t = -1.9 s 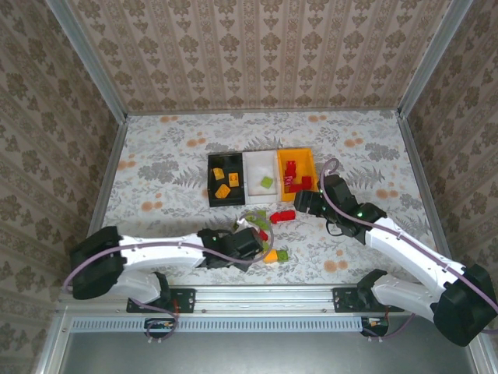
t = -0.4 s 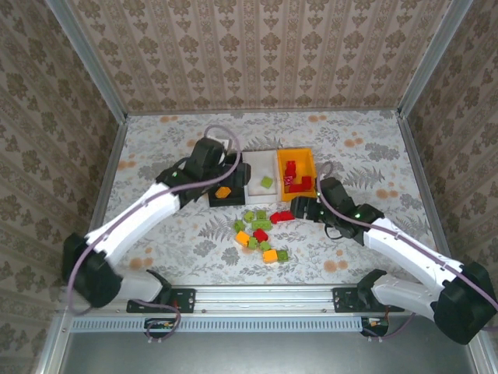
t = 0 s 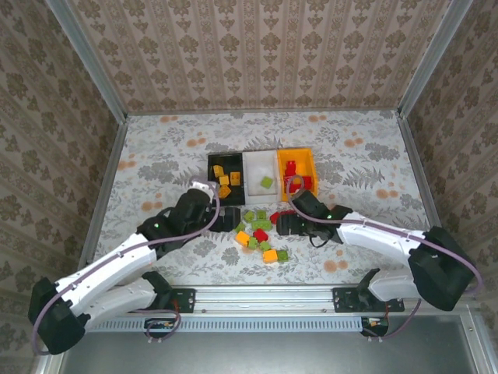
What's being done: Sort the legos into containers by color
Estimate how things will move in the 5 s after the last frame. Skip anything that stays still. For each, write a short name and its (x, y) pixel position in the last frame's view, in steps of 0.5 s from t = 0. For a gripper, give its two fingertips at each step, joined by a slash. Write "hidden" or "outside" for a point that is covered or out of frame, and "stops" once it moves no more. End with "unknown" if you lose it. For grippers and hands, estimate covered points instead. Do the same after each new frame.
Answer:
orange brick: (270, 256) hidden hidden hidden hidden hidden hidden hidden (218, 186) stops
robot's left gripper: (210, 208)/(236, 211) (202, 220)/(227, 221) (196, 224)/(222, 224) (192, 226)/(218, 224) (192, 229)/(217, 227) (191, 229)/(216, 227) (191, 229)/(216, 227) (191, 228)/(216, 226) (207, 225)/(231, 227) (229, 226)/(251, 233) (229, 220)/(247, 225)
robot's right gripper: (281, 225)/(304, 224) (266, 251)/(287, 242) (259, 257)/(277, 244) (252, 270)/(269, 256) (257, 267)/(267, 259) (252, 255)/(263, 246) (224, 186)/(236, 183) (211, 175)/(230, 171) (234, 176)/(256, 172) (265, 200)/(288, 197) (273, 201)/(296, 198)

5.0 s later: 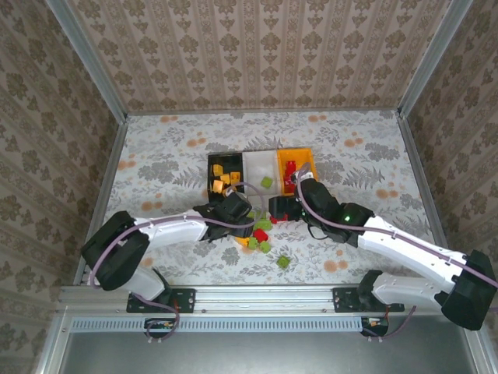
robot's left gripper: (229, 220)/(247, 225) (234, 221)/(244, 224) (233, 214)/(242, 217) (254, 173)/(262, 175) (255, 169)/(272, 173) (251, 172)/(278, 180) (214, 212)/(240, 215) (204, 216)/(230, 217) (201, 217)/(227, 216) (199, 220)/(225, 219) (204, 222)/(230, 223)
robot's right gripper: (273, 201)/(296, 198) (277, 198)/(300, 195) (282, 196)/(305, 195) (291, 201)/(315, 201) (295, 207)/(318, 208) (276, 241)/(298, 234) (277, 266)/(296, 255) (281, 262)/(289, 257) (263, 207)/(272, 204) (255, 178)/(266, 178) (255, 177)/(276, 177)

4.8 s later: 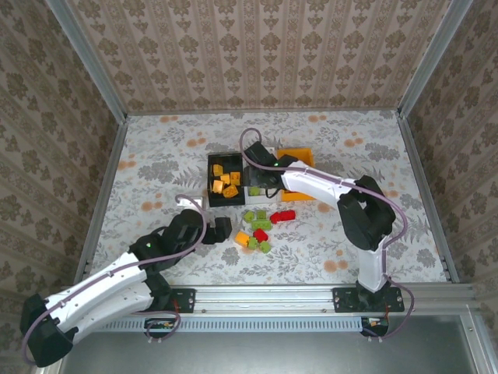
green brick: (249, 217) hidden hidden hidden hidden hidden hidden (262, 189) stops
robot's left gripper: (200, 220)/(226, 220) (224, 227)/(248, 233) (240, 213)/(255, 221) (238, 214)/(251, 220) (244, 214)/(250, 217) (246, 211)/(251, 213) (261, 176)/(266, 177) (255, 170)/(277, 175) (227, 197)/(253, 205) (201, 221)/(226, 223) (200, 224)/(225, 225)
robot's right gripper: (251, 177)/(270, 178) (270, 188)/(292, 189) (283, 199)/(305, 200) (286, 197)/(309, 199) (289, 197)/(312, 199) (292, 195)/(315, 198) (296, 203)/(319, 205) (294, 211)/(317, 213) (282, 221)/(305, 220) (284, 204)/(306, 208) (291, 208)/(307, 213)

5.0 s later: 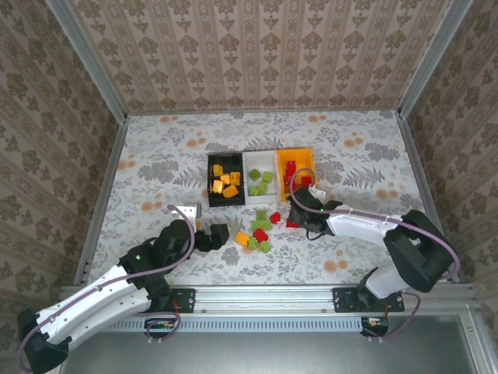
long red brick: (294, 223) (295, 232) hidden hidden hidden hidden (298, 169) stops
robot's left gripper: (200, 224)/(225, 225) (197, 223)/(222, 223) (196, 223)/(220, 223) (195, 222)/(219, 221) (194, 222)/(219, 221) (198, 227)/(223, 226) (220, 230)/(242, 234) (226, 232)/(245, 238) (213, 233)/(238, 240) (218, 239)/(233, 244) (217, 211)/(229, 213)
robot's right gripper: (296, 214)/(311, 219) (286, 225)/(310, 226) (288, 232)/(304, 231) (287, 204)/(300, 204) (288, 173)/(301, 176) (286, 154)/(307, 160) (285, 178)/(307, 182) (294, 187)/(317, 192) (295, 186)/(318, 191) (298, 188)/(321, 192) (300, 189)/(323, 194)

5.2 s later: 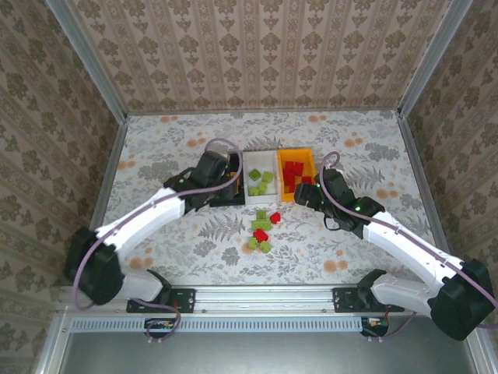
small red brick: (275, 217) (275, 217) (275, 217) hidden hidden hidden (295, 175) hidden (295, 175) stops
robot's left gripper: (220, 183)/(232, 184) (221, 172)/(236, 173) (219, 164)/(247, 166) (204, 205)/(229, 205) (202, 211)/(227, 209) (205, 214)/(229, 213) (212, 219)/(236, 219) (236, 234)/(256, 242) (249, 237)/(260, 243) (242, 235)/(256, 242) (245, 239)/(256, 245)
robot's right gripper: (301, 191)/(323, 196) (300, 202)/(322, 207) (277, 216)/(299, 217) (267, 217)/(284, 215) (271, 216)/(280, 215) (284, 178)/(293, 178) (286, 159)/(304, 163) (287, 174)/(308, 177) (294, 183)/(316, 187) stops

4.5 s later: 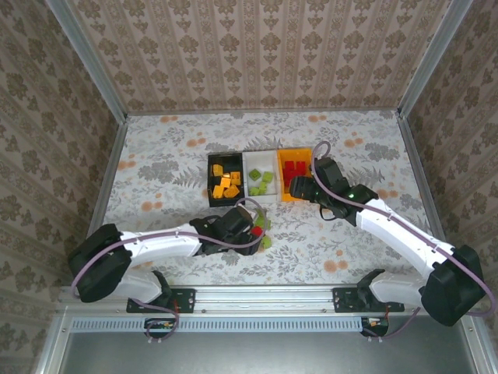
green brick: (266, 242) (266, 242) (266, 242) (266, 242) (266, 242) hidden hidden hidden hidden hidden (258, 182)
robot's left gripper: (242, 235)/(255, 242) (245, 240)/(256, 245) (245, 238)/(251, 240) (256, 175)/(262, 176) (254, 172)/(272, 174) (224, 193)/(250, 198) (197, 218)/(222, 217) (197, 218)/(222, 216) (212, 225)/(236, 229) (203, 215)/(229, 220) (191, 219)/(217, 221)
robot's right gripper: (296, 185)/(317, 188) (296, 184)/(318, 187) (297, 185)/(319, 188) (294, 211)/(316, 212) (281, 237)/(301, 232) (260, 249)/(277, 240) (263, 245)/(269, 242) (263, 201)/(269, 199) (255, 177)/(268, 177) (254, 205)/(276, 200) (255, 239)/(275, 232)

